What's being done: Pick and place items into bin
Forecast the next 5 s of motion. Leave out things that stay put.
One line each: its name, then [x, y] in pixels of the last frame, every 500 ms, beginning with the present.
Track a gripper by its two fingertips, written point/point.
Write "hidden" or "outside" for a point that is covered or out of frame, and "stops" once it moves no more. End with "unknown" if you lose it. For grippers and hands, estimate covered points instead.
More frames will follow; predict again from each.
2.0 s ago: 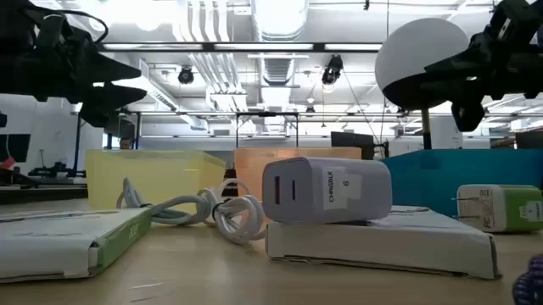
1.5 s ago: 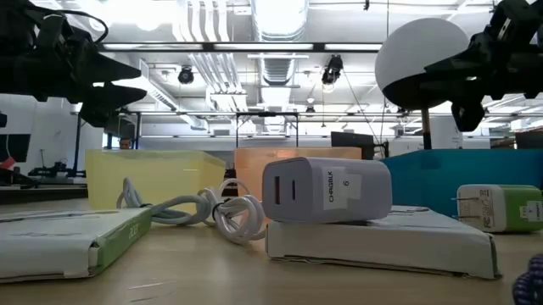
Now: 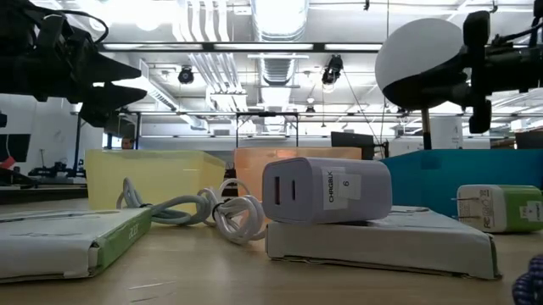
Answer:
black coiled cable: hidden hidden hidden hidden hidden hidden hidden hidden [509, 144] [379, 46] [257, 45]
purple braided cable: [531, 282] [531, 282] [531, 282] [531, 282] [531, 282] [531, 282] [531, 282] [531, 282] [538, 256] stops
robot's left gripper: [144, 103]/[139, 87] [144, 103]/[139, 87] [144, 103]/[139, 87] [144, 103]/[139, 87] [144, 104]/[139, 88] [144, 105]/[139, 89] [144, 105]/[139, 89] [144, 105]/[139, 89] [144, 105]/[139, 89] [146, 55]/[139, 26] [144, 34]/[136, 5]
robot's right gripper: [416, 77]/[418, 90] [448, 2]/[445, 17] outside outside outside outside outside outside outside [396, 56]/[397, 62] [239, 45]/[243, 50]

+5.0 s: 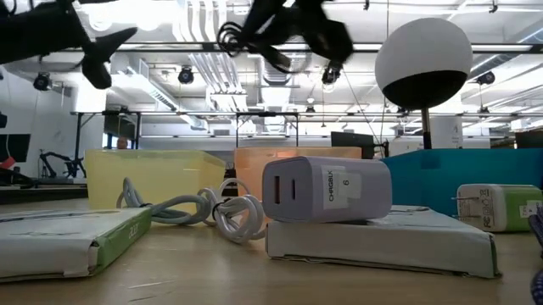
black coiled cable: [257, 45] [224, 40] [218, 37] [221, 42] [214, 58] [192, 93] [170, 129] [167, 169] [165, 186] stops
robot's left gripper: [144, 34]/[136, 5] [161, 24]/outside [193, 43]/[181, 14] [205, 55]/[197, 29] [209, 44]/[202, 28] [188, 88]/[187, 87] [174, 118]/[174, 117] [178, 153]/[179, 148] [164, 143]/[167, 137] [132, 82]/[107, 62] [130, 82]/[101, 63]
robot's right gripper: [239, 45]/[243, 50] [205, 32]/[208, 37] [198, 30]/[201, 34] [204, 38]/[207, 42] [205, 38]/[207, 42] [224, 57]/[238, 74] [227, 58]/[247, 81] [227, 49]/[249, 74] [240, 58]/[260, 81] [282, 82]/[294, 102] [188, 149]/[229, 169]

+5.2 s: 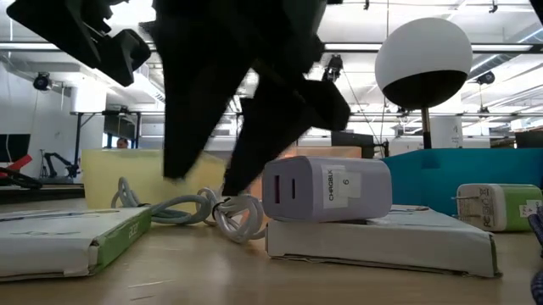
white coiled cable: [232, 212] [232, 213] [233, 214] [234, 215] [235, 215] [214, 181] [202, 116] [202, 7] hidden hidden hidden
lavender USB charger: [327, 190] [332, 189] [332, 189] [332, 189] [332, 189] [339, 189] stops
flat white cardboard box: [383, 241] [389, 241] [389, 241] [389, 241] [389, 241] [397, 241] [401, 241] stops
robot's left gripper: [129, 82]/[100, 63] [131, 80]/[101, 61] [133, 79]/[104, 60] [137, 76]/[109, 57] [137, 75]/[109, 56] [137, 75]/[109, 56] [143, 73]/[118, 52] outside outside [196, 19]/outside [206, 1]/outside
robot's right gripper: [176, 184]/[225, 196] [227, 167]/[265, 169] [231, 225]/[266, 219] [204, 212]/[242, 215] [213, 215]/[231, 217] [213, 207]/[214, 207] [182, 82]/[183, 82] outside outside outside outside

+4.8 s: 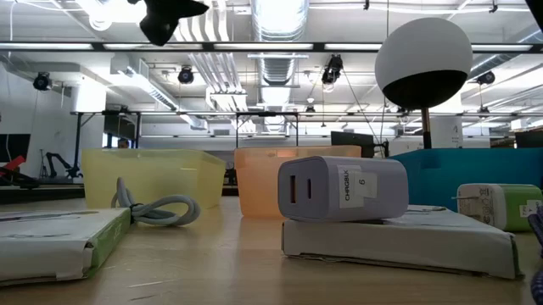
white coiled cable: hidden hidden hidden hidden [202, 30] [181, 73] [155, 125] hidden hidden hidden hidden
robot's left gripper: [208, 5]/outside outside outside outside [210, 41]/[210, 40] [151, 90]/[151, 89] [146, 132]/[155, 118] [137, 106]/[148, 77] [145, 24]/[142, 5] [51, 1]/outside [58, 41]/[36, 24]
robot's right gripper: outside outside outside outside outside outside/[256, 6] outside/[256, 6] outside/[254, 13] [231, 39]/[245, 53] [177, 85]/[195, 103] [148, 156]/[172, 166]

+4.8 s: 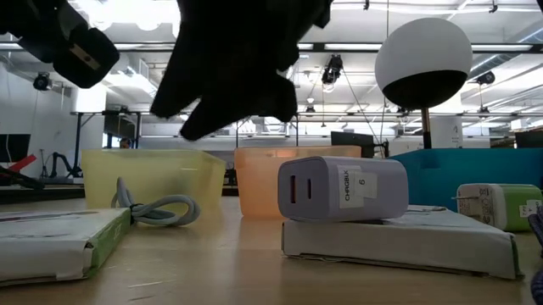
grey coiled cable: [155, 207] [159, 207] [163, 208] [166, 208] [191, 116] [197, 51] [190, 40] [189, 47] [177, 66] [174, 124] hidden
orange plastic bin: [298, 182] [305, 166] [313, 150] [321, 134] [310, 164] [304, 182] stops
robot's left gripper: [57, 34]/[35, 16] [58, 41]/[37, 24] [70, 40]/[50, 23] [75, 35]/[55, 18] [97, 42]/[82, 28] [159, 44]/[157, 15] [178, 57]/[182, 25] [191, 58]/[196, 27] [186, 71]/[186, 69] [172, 128]/[179, 119] [158, 125]/[169, 105]
robot's right gripper: [156, 121]/[179, 139] [149, 195]/[171, 194] [152, 218]/[165, 215] [174, 224]/[176, 223] [184, 112]/[186, 113] [192, 48]/[194, 48] [188, 42]/[190, 43] [184, 38]/[186, 39] [182, 48]/[188, 50] [172, 51]/[195, 64] [200, 66]/[226, 78]

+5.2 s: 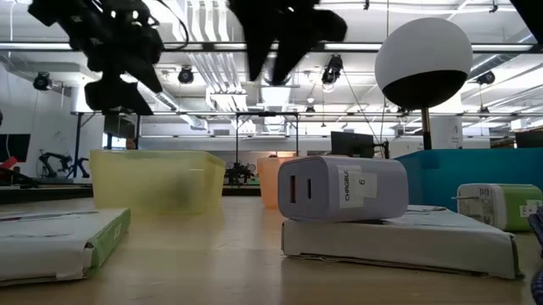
orange plastic bin: [304, 182] [306, 182] [307, 182] [309, 182] [309, 182] [302, 180] [296, 180] [292, 181] [290, 181] [289, 181] [310, 182]
robot's left gripper: [149, 110]/[158, 89] [146, 85]/[151, 63] [148, 92]/[153, 71] [150, 93]/[155, 72] [157, 86]/[163, 65] [159, 83]/[164, 61] [159, 82]/[164, 59] [159, 82]/[164, 60] stops
robot's right gripper: [255, 86]/[273, 90] [294, 148]/[298, 148] [295, 171]/[296, 171] [353, 157]/[355, 157] [307, 158]/[309, 158] [272, 162]/[273, 162] [279, 164]/[280, 164] [298, 167]/[299, 167] [272, 171]/[273, 171] [310, 166]/[312, 166] [358, 180]/[359, 179]

